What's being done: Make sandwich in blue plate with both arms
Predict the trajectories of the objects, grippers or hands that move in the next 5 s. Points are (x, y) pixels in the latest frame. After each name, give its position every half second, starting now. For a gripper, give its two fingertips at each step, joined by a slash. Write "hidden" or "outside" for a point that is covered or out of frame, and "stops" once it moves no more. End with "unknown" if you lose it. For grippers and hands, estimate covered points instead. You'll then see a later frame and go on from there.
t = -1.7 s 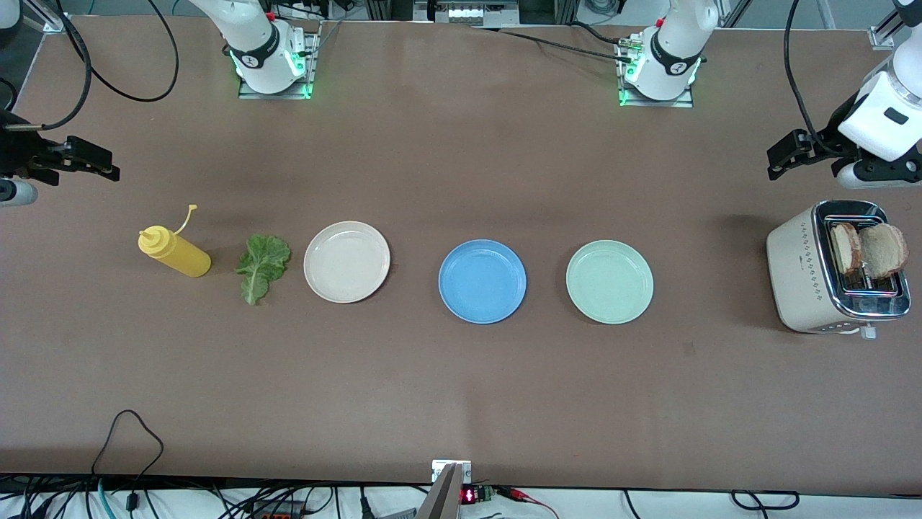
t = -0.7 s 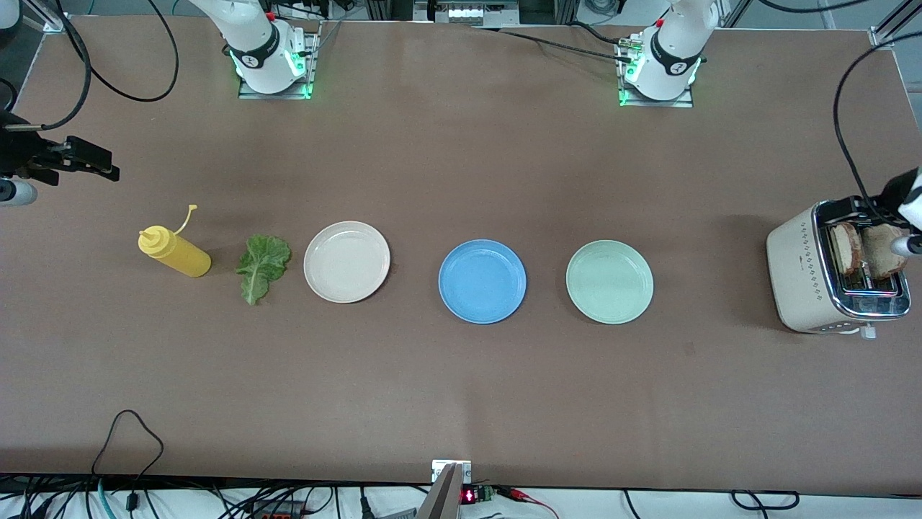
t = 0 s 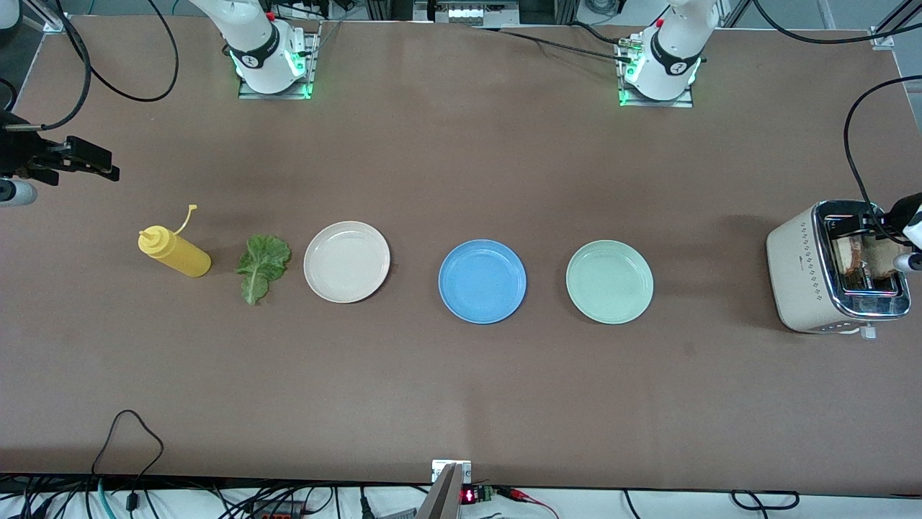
bread slice: (844, 251) (845, 251) (847, 252) (857, 246) (730, 248) (622, 257) (531, 268) (472, 274) (469, 275) (477, 279) (486, 281)
robot's left gripper: (843, 226)/(887, 226) (840, 228)/(869, 227) (854, 226)/(859, 226) (898, 218)/(903, 218) (744, 215)/(750, 215) (557, 230)/(561, 230) (496, 252)/(500, 252) (471, 251)/(474, 251) (467, 252)/(474, 252) (472, 264)/(503, 262) (516, 291)/(551, 284)
robot's right gripper: (59, 180)/(115, 176) (59, 180)/(115, 176) (59, 180)/(115, 176) (59, 180)/(115, 176) (59, 180)/(115, 176) (62, 182)/(117, 178) (113, 202)/(165, 194) (180, 253)/(227, 243) (215, 274)/(255, 269) (224, 281)/(263, 277) (235, 284)/(269, 283)

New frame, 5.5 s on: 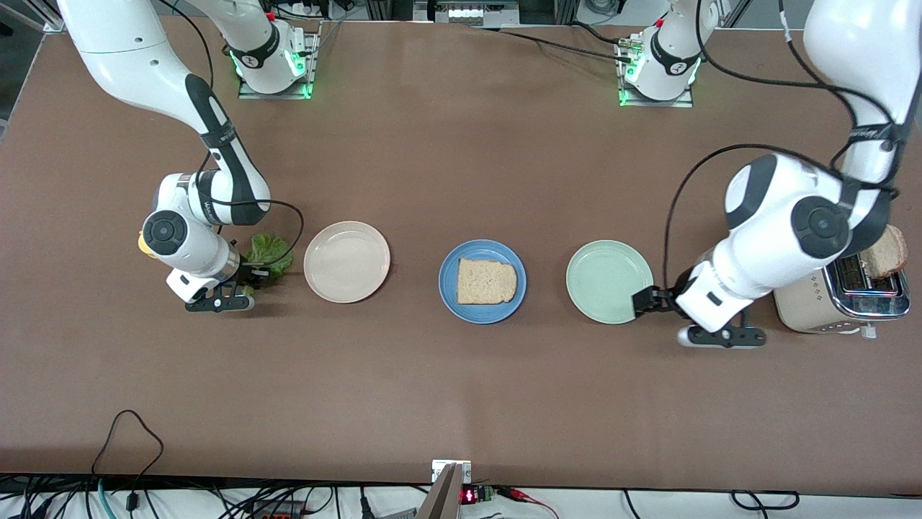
green lettuce leaf: (265, 262) (263, 256) (319, 241) (396, 242) (459, 256) (484, 269) (485, 274) stops
robot's left gripper: (634, 310)/(679, 310) (714, 299)/(769, 299) (766, 288)/(825, 288) (799, 237)/(860, 234) (789, 224)/(848, 222) (776, 211)/(835, 209) (777, 205)/(835, 202) stops
robot's right gripper: (252, 286)/(255, 286) (247, 286)/(249, 286) (291, 264)/(293, 265) (390, 245)/(391, 246) (445, 263)/(446, 264) (458, 278)/(459, 279) (459, 279)/(462, 285) (449, 270)/(465, 298) (403, 261)/(429, 291) (280, 221)/(322, 239) (157, 185)/(204, 186)

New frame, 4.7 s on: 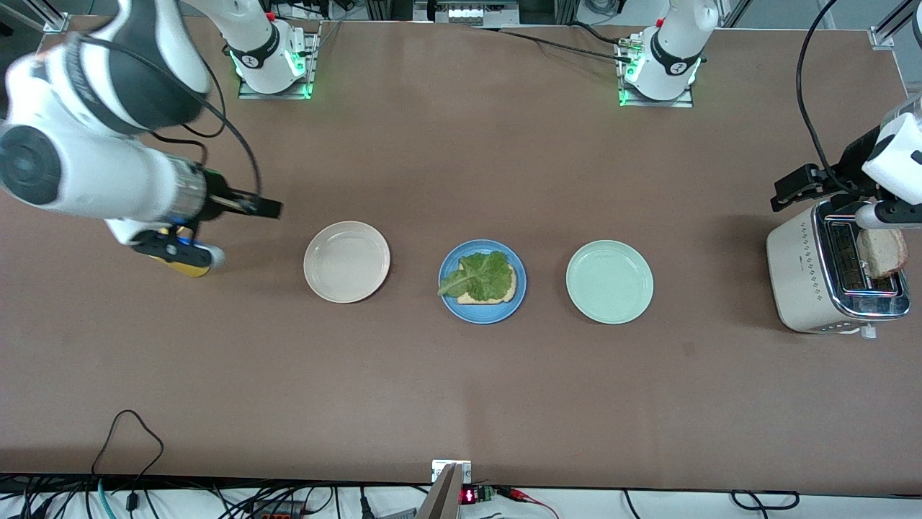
yellow mustard bottle: (176, 251) (176, 251) (176, 251) (176, 251) (176, 251) (176, 251) (176, 251) (176, 251) (175, 253) (171, 264) (171, 273)
robot's right gripper: (234, 200)/(280, 211) (115, 185)/(163, 179) (67, 202)/(108, 176) (67, 218)/(93, 180) (99, 239)/(118, 202) (131, 263)/(148, 227) (152, 272)/(167, 236) (170, 276)/(183, 240) (187, 278)/(198, 243) (192, 280)/(200, 257) (184, 299)/(191, 273)

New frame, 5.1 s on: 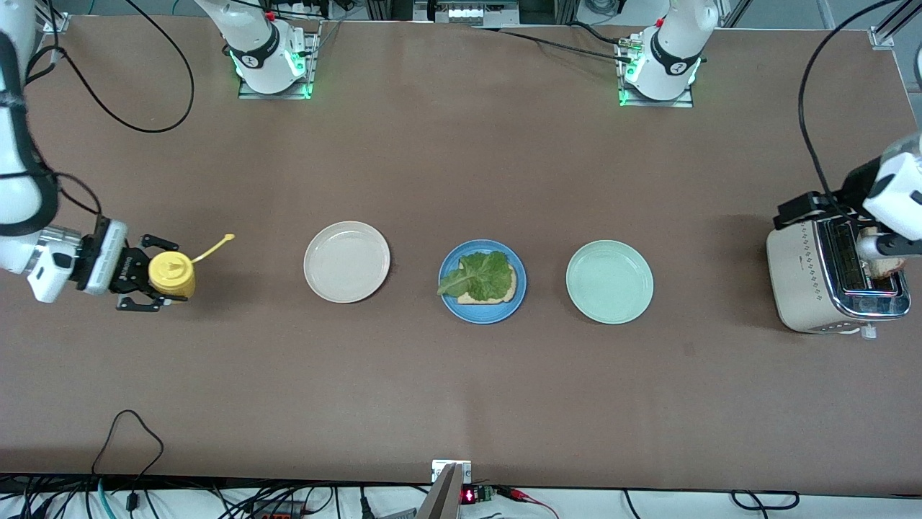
bread slice: (880, 252) (880, 252) (880, 252) (880, 252) (879, 251) (884, 246) (859, 232) (674, 249) (524, 260) (487, 264) (475, 266)
yellow mustard bottle: (171, 274) (274, 252) (345, 228) (396, 222) (402, 229) (399, 233) (388, 240) (326, 255) (225, 239) (187, 229) (178, 230)
robot's left gripper: (781, 222)/(836, 217) (871, 244)/(921, 234) (893, 251)/outside (893, 241)/outside (885, 236)/(899, 237) (908, 228)/(915, 229) (885, 212)/(893, 215) (683, 239)/(687, 240) (520, 246)/(524, 247) (479, 251)/(482, 251) (480, 252)/(483, 252)
robot's right gripper: (187, 299)/(195, 273) (258, 278)/(266, 252) (329, 249)/(338, 225) (383, 240)/(389, 221) (388, 247)/(393, 228) (384, 250)/(392, 231) (373, 255)/(383, 237) (295, 265)/(310, 244) (216, 259)/(224, 234) (194, 249)/(198, 225) (201, 248)/(204, 226)

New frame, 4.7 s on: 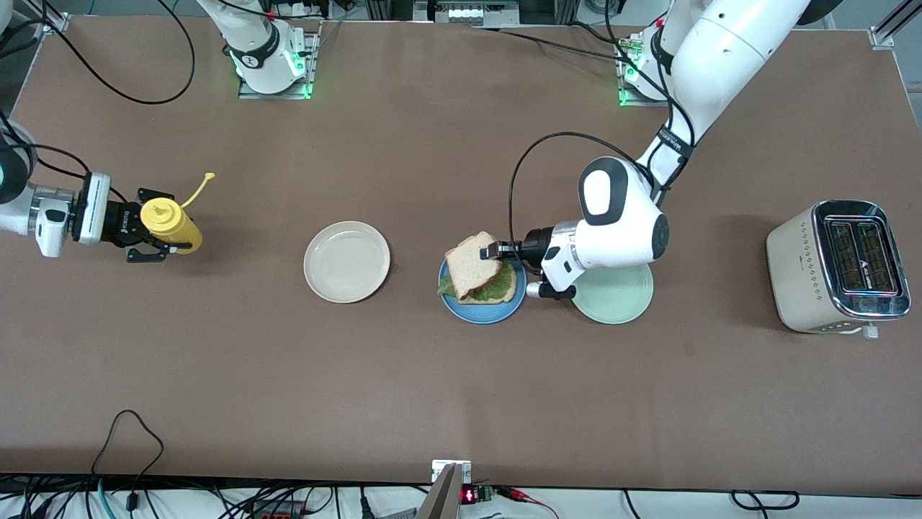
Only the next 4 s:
yellow mustard bottle: (171, 225) (183, 233) (194, 241) (192, 247) (181, 252) stops
robot's left gripper: (479, 252)/(481, 252) (479, 254)/(487, 254) (482, 268)/(507, 269) (503, 296)/(527, 297) (541, 301)/(567, 308) (598, 288)/(632, 301) (700, 282)/(749, 293) (791, 222)/(851, 223) (779, 194)/(838, 194)
robot's right gripper: (193, 246)/(196, 223) (210, 253)/(213, 232) (216, 258)/(218, 237) (196, 272)/(204, 234) (149, 279)/(162, 241) (109, 281)/(127, 241) (45, 271)/(69, 227) (16, 241)/(58, 195) (70, 198)/(127, 170)

